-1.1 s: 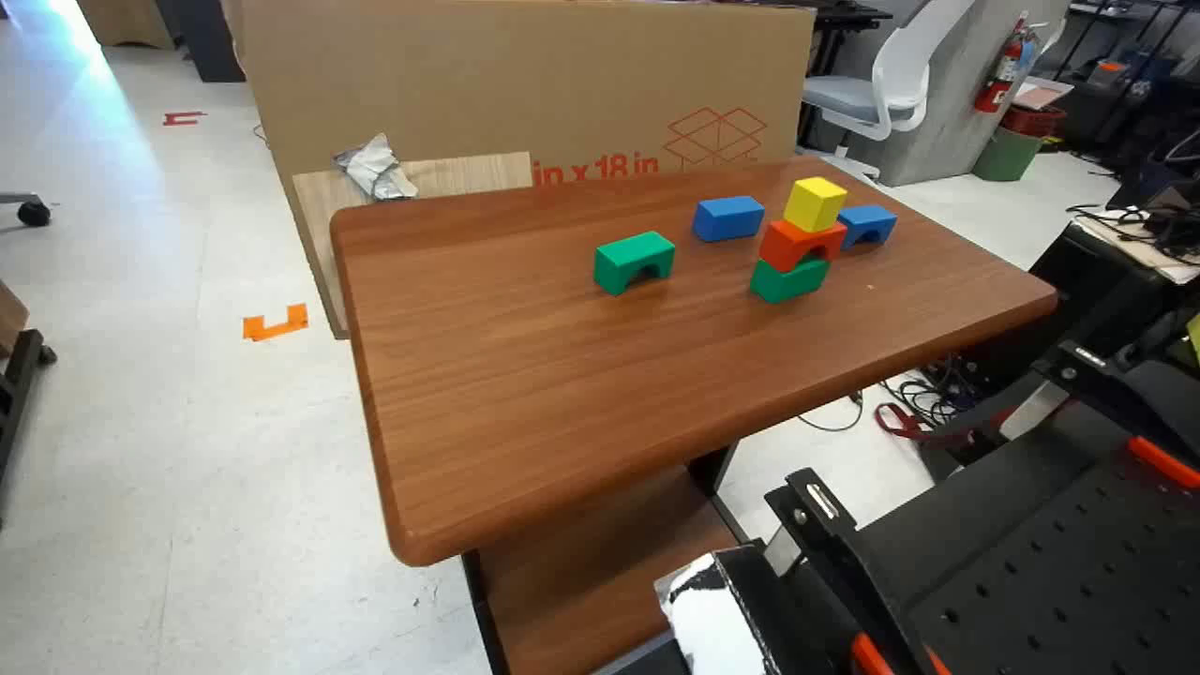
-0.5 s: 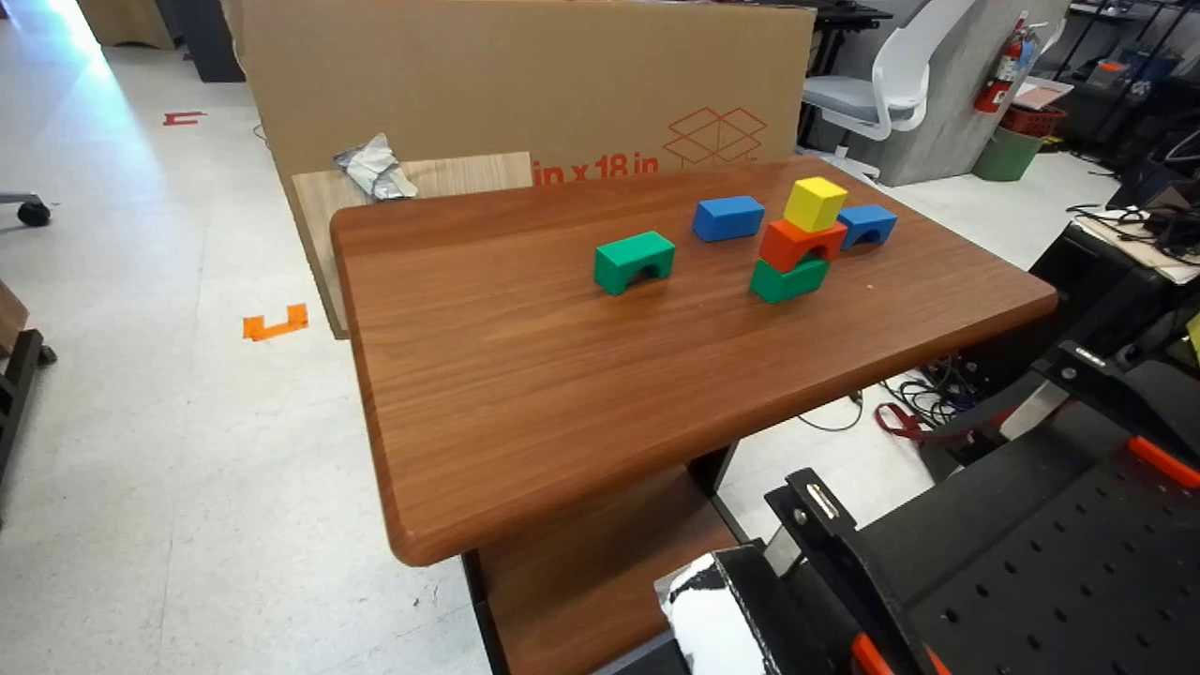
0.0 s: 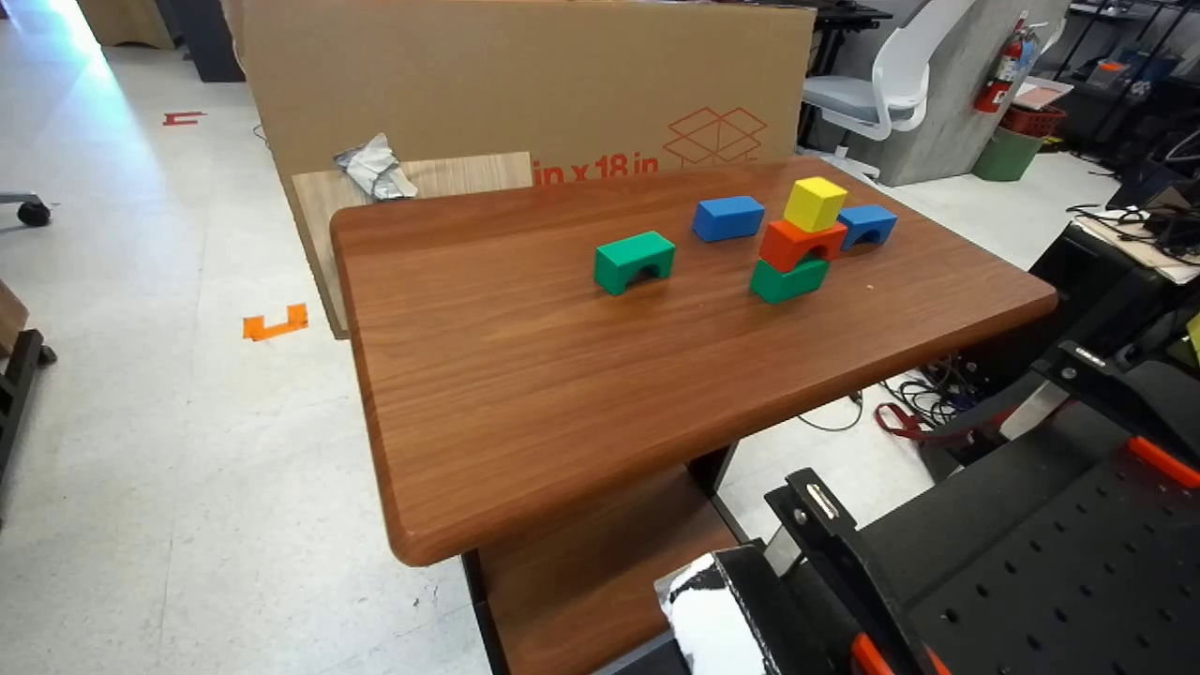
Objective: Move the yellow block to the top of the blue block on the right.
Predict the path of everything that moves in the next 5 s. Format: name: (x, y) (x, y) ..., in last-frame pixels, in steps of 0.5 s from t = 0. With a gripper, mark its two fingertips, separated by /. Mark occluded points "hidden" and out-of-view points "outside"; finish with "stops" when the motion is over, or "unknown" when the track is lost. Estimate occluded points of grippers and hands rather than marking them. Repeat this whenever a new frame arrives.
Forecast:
yellow block: (814, 204) (814, 204) (814, 204) (814, 204) (814, 204) (814, 204) (814, 204) (814, 204) (818, 202) (829, 196) (871, 182)
gripper: outside outside outside outside (1055, 96)/(971, 118) (971, 144)/(900, 169) (907, 171)/(842, 195) (869, 186)/(806, 209) (834, 210)/(805, 221) (827, 214)/(804, 223) (886, 185)/(863, 191)

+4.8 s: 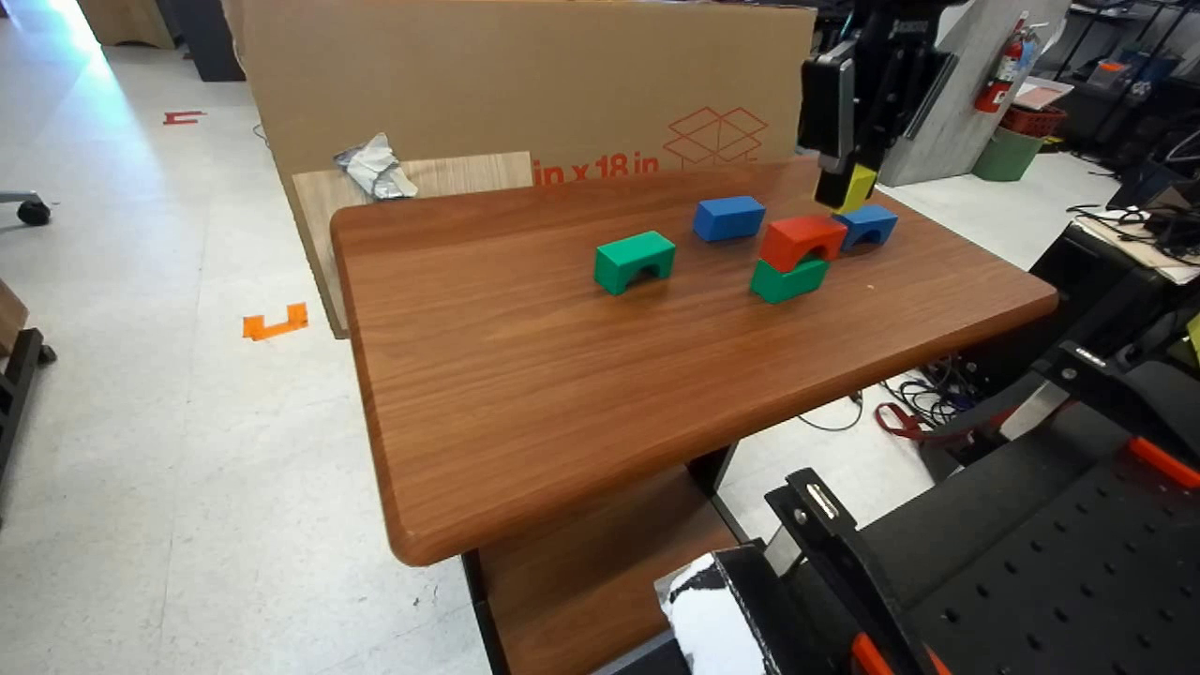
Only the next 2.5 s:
yellow block: (846, 186) (904, 180) (882, 200) (876, 199) (870, 193) (868, 193)
gripper: (853, 197)/(830, 205) (912, 191)/(889, 197) (889, 211)/(866, 217) (884, 212)/(862, 216) (879, 206)/(857, 210) (898, 192)/(843, 200)

